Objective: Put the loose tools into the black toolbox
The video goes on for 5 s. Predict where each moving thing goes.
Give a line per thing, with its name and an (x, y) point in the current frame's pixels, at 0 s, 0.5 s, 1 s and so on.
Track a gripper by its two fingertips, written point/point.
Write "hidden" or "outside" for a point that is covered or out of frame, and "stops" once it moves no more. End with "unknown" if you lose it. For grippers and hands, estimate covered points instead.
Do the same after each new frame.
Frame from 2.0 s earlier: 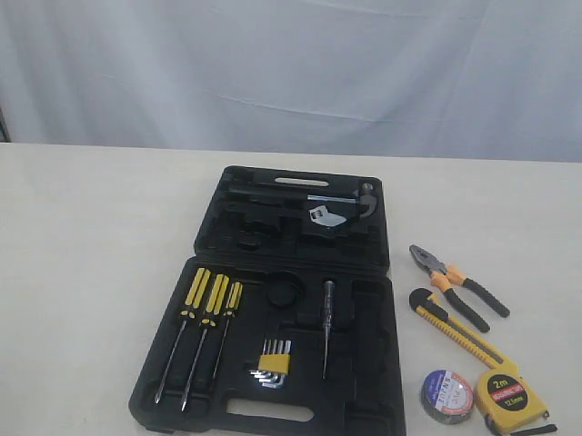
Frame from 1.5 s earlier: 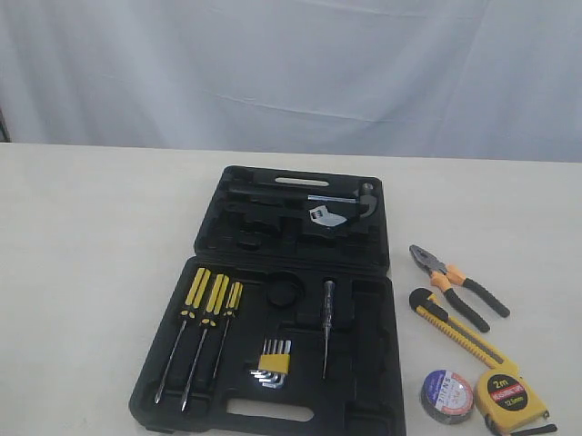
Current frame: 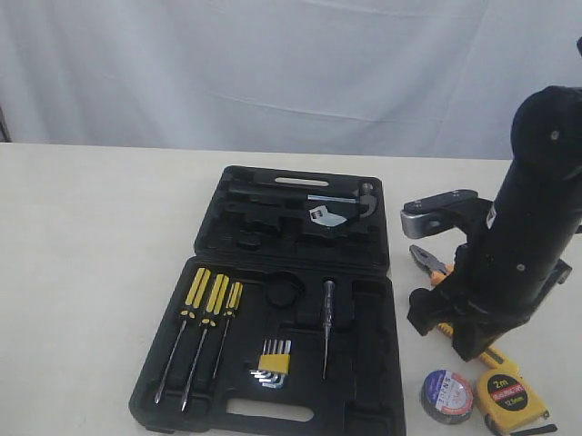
electrical tape roll: (447, 396) (447, 396) (447, 396) (447, 396) (447, 396) (447, 396) (446, 397) (436, 402) (435, 402) (440, 405) (442, 372)
yellow tape measure: (511, 401) (511, 401) (511, 401) (511, 401) (512, 401) (516, 403) (517, 404) (517, 404) (520, 405) stops
robot's right gripper: (466, 349)/(466, 349) (427, 355)/(484, 332) (421, 381)/(476, 358) (418, 396)/(477, 368) (416, 400)/(474, 372) (415, 403)/(472, 375) (429, 406)/(468, 386) (433, 404)/(465, 389) (417, 410)/(475, 387) (425, 415)/(468, 398) (432, 412)/(478, 396)

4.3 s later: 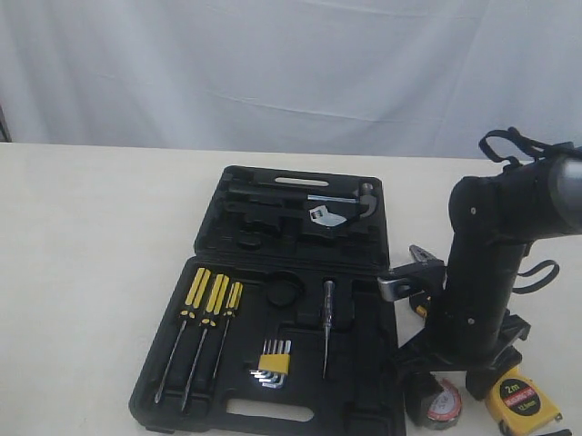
electrical tape roll: (436, 402) (447, 408) (435, 319) (323, 267) (281, 274) (280, 286) (278, 284) (281, 286) (286, 289) stops
robot's right gripper: (416, 415)/(473, 393) (428, 422)/(472, 405) (407, 328)/(455, 316) (288, 267)/(333, 255) (253, 289)/(296, 276) (259, 301)/(301, 287) (257, 301)/(298, 288) (259, 299)/(300, 286) (248, 293)/(304, 275) (239, 238)/(277, 230) (265, 206)/(265, 206)

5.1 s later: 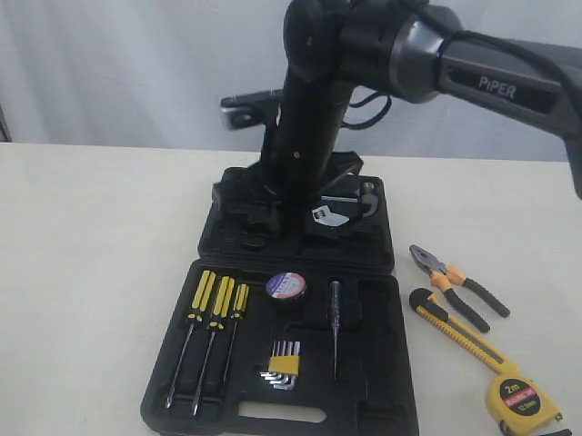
robot's right gripper: (275, 228)/(275, 228) (292, 290)/(292, 290) (285, 290)/(285, 290) (284, 290)/(285, 290) (283, 257)/(283, 257) (371, 273)/(371, 273) (509, 334)/(509, 334) (458, 301)/(458, 301) (431, 323)/(466, 311) (422, 322)/(456, 309) (423, 329)/(456, 316)

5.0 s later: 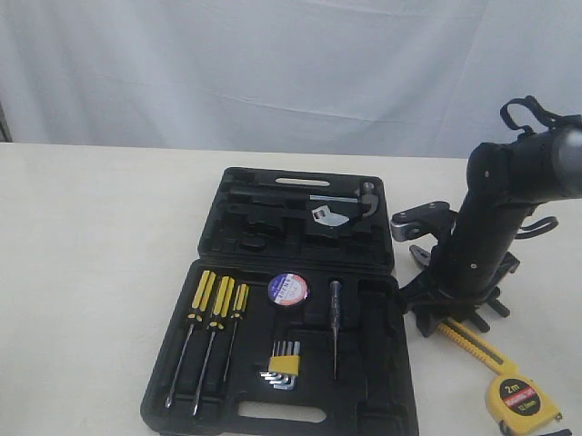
yellow utility knife: (463, 333) (459, 337) (459, 337) (428, 332) (398, 331) (376, 344) stops
yellow tape measure: (523, 405) (527, 421) stops
robot's right gripper: (423, 329)/(456, 316) (434, 325)/(453, 317) (434, 325)/(453, 317) (442, 295)/(465, 290) (356, 296)/(385, 300) (361, 313)/(389, 316) (364, 312)/(391, 315) (366, 312)/(393, 315) (365, 313)/(393, 315) (356, 313)/(406, 318) (377, 297)/(407, 298)

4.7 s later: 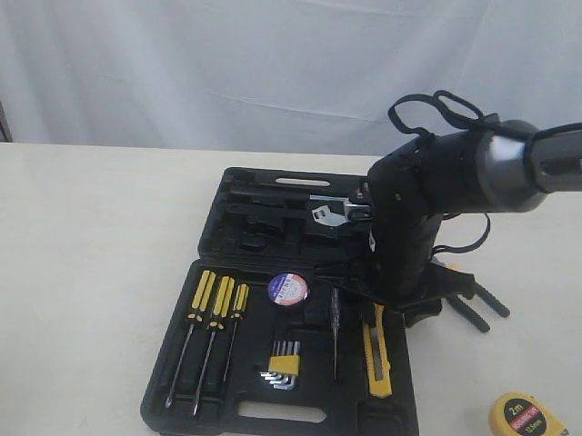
robot's right gripper: (358, 314)/(409, 318) (398, 301)/(400, 301) (390, 322)/(391, 322) (390, 345)/(390, 345) (388, 340)/(388, 340) (385, 322)/(385, 322) (388, 339)/(389, 339) (396, 298)/(397, 298) (494, 270)/(494, 270) (544, 413)/(544, 413) (502, 419)/outside

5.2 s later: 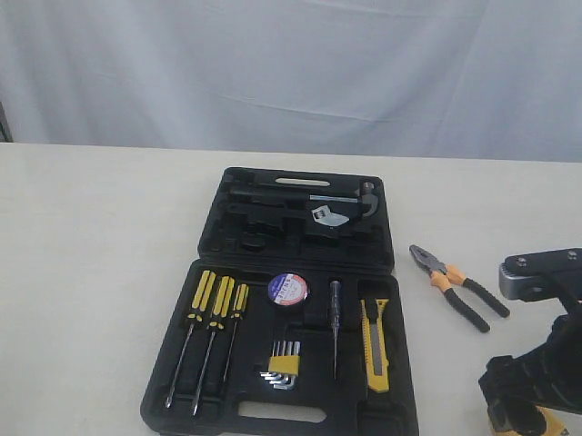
yellow tape measure: (527, 421) (527, 427) (527, 427) (525, 426) (491, 345) (458, 264) (428, 233) (399, 234) (371, 236) (358, 237) (356, 239)
robot's right gripper: (501, 417)/outside outside/(578, 428) outside/(562, 421) (489, 434)/(551, 417) outside/(555, 426) (455, 327)/(514, 324) (372, 192)/(422, 198) (339, 219)/(382, 223) (338, 224)/(381, 231) (327, 232)/(371, 237) (331, 240)/(375, 244)

